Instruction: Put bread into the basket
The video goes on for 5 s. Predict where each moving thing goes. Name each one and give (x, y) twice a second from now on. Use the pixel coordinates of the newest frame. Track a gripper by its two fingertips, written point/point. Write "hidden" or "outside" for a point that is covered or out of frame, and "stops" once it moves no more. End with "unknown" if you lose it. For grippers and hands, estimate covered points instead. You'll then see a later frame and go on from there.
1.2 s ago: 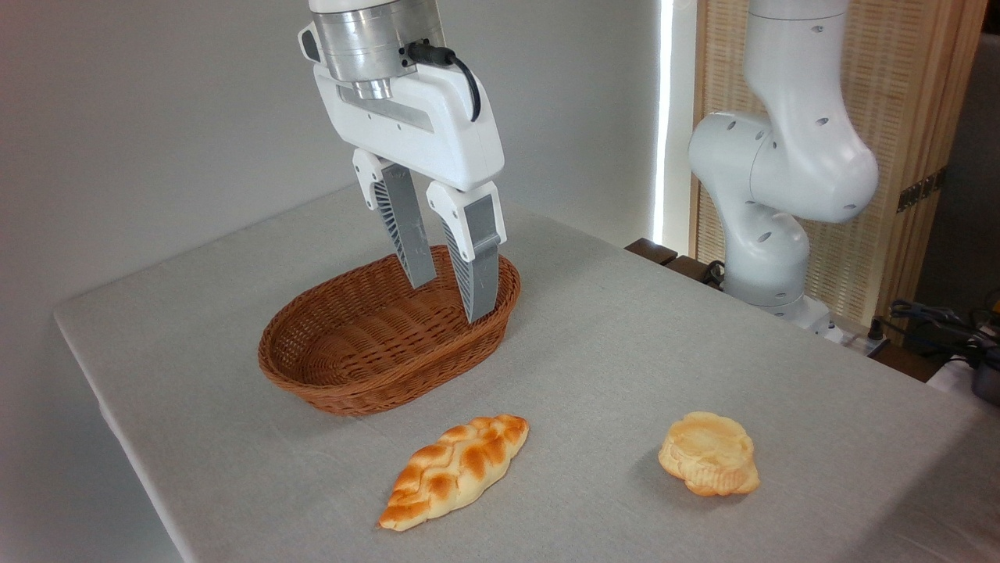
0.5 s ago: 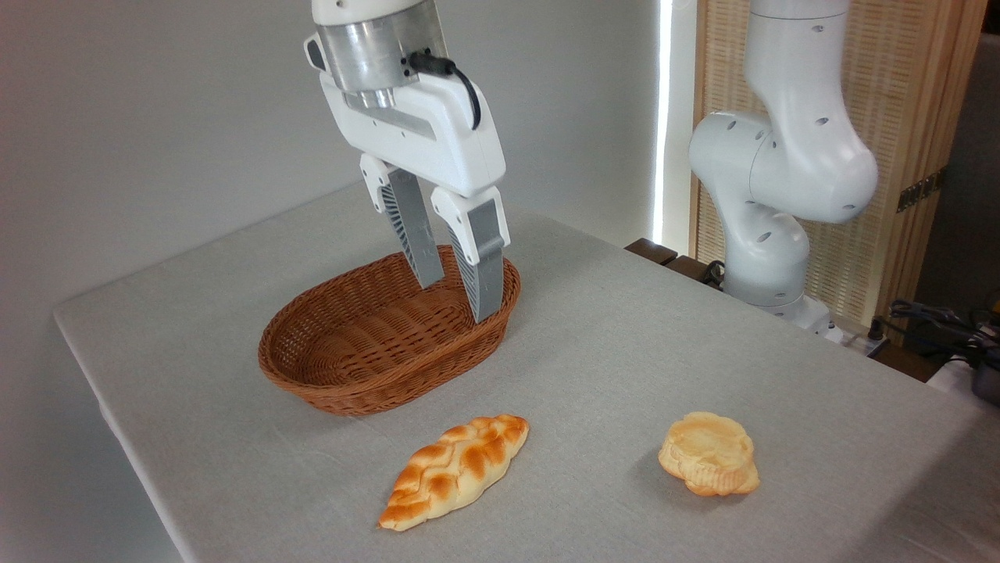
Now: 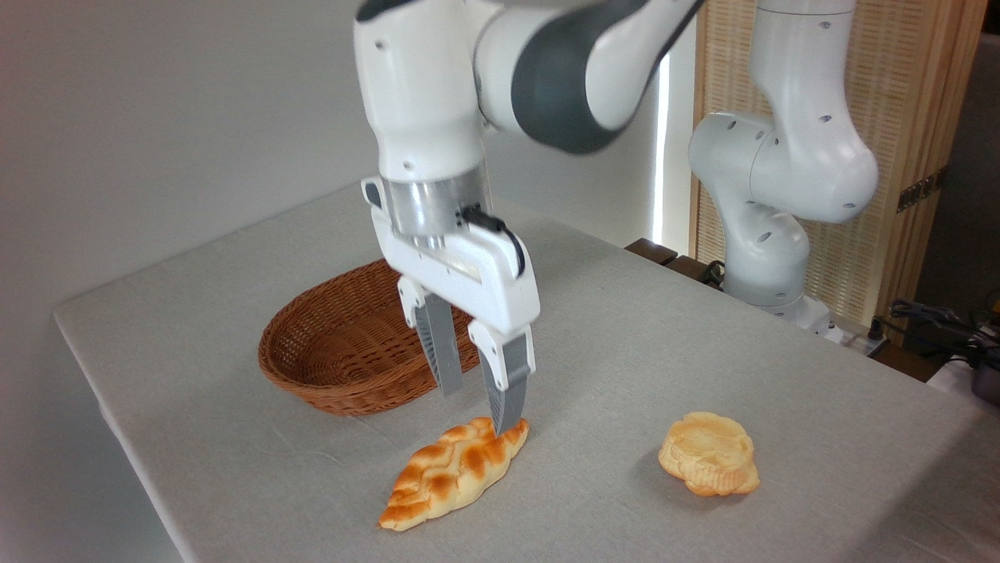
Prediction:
braided bread loaf: (455, 471) (452, 470) (449, 469) (445, 460) (435, 421) (425, 394) (413, 375) (402, 356) stops
robot gripper: (452, 391)/(505, 432) (451, 413)/(496, 448) (450, 435)/(487, 465) (448, 444)/(477, 469) (439, 405)/(466, 422) (417, 367)/(444, 385) (385, 330)/(415, 355) (353, 292)/(387, 325) (355, 274)/(394, 309) (364, 261)/(411, 297) (370, 253)/(420, 289)

